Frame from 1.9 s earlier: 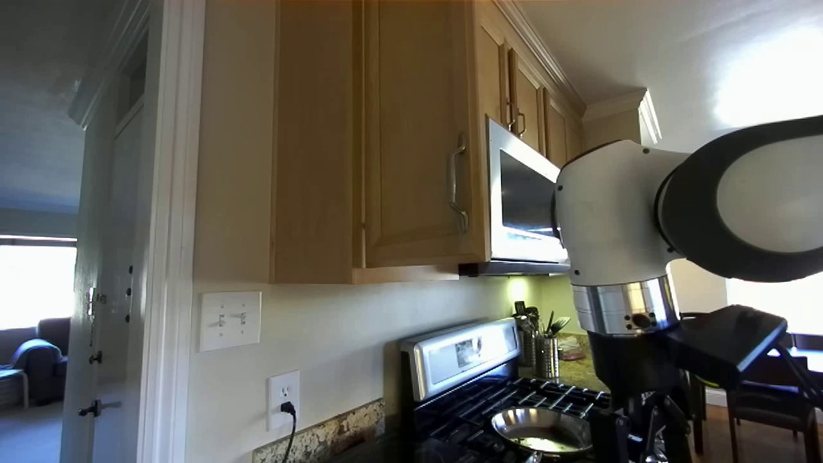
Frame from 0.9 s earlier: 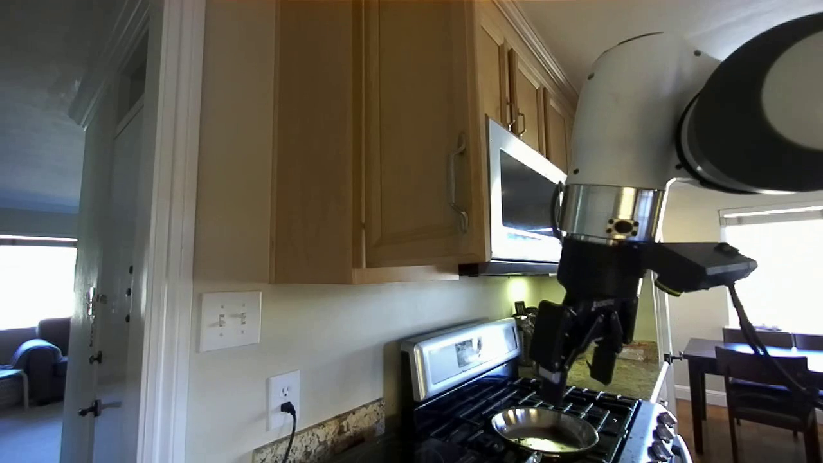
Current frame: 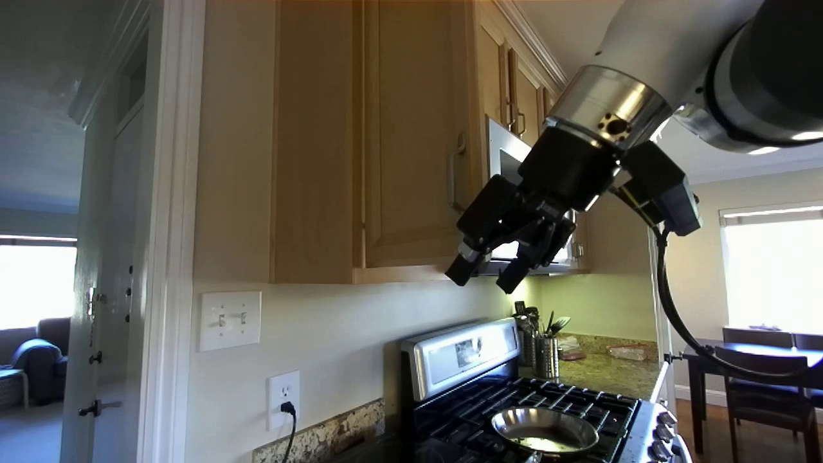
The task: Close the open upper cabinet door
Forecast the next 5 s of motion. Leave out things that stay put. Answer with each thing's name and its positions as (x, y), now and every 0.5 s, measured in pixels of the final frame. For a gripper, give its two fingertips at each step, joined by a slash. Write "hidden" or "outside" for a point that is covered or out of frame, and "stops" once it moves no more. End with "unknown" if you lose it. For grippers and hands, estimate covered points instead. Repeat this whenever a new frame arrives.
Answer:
wooden cabinet door with metal handle: (422, 131) (422, 131) (422, 131) (422, 131) (426, 131) (442, 131) (451, 132) stops
gripper: (500, 287)/(455, 280) (512, 262)/(469, 252) (522, 239)/(480, 231) (525, 238)/(483, 233) (526, 238)/(484, 235) (561, 235)/(519, 235) (597, 232)/(554, 232) (641, 257)/(602, 272) (618, 261)/(594, 274) (535, 215)/(525, 216) (500, 202)/(498, 202)

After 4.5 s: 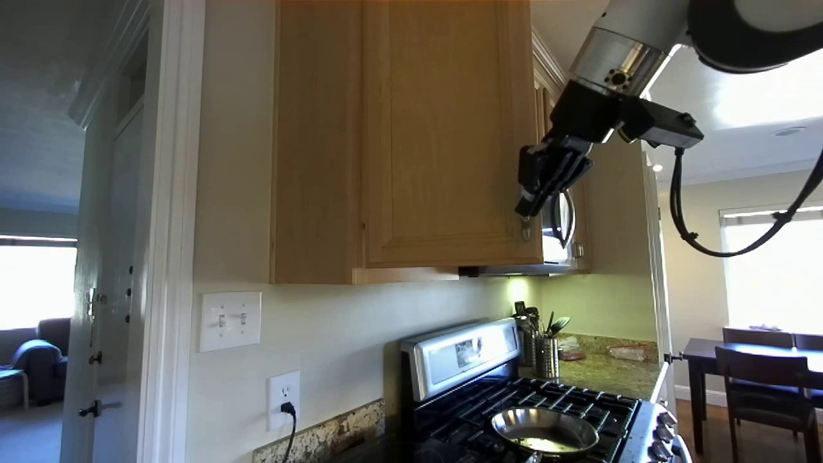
wooden cabinet door with metal handle: (451, 132) (451, 132) (448, 132) (445, 132) (446, 132) (449, 132) (447, 132) (446, 132) (438, 132) (426, 132) (417, 132)
gripper: (530, 212)/(521, 213) (501, 202)/(498, 202) (513, 203)/(511, 203) (541, 217)/(539, 217) (547, 253)/(546, 253) (569, 260)/(555, 267) (547, 221)/(517, 229) (508, 212)/(474, 215) (496, 212)/(464, 215) (490, 222)/(459, 225) (460, 237)/(430, 238)

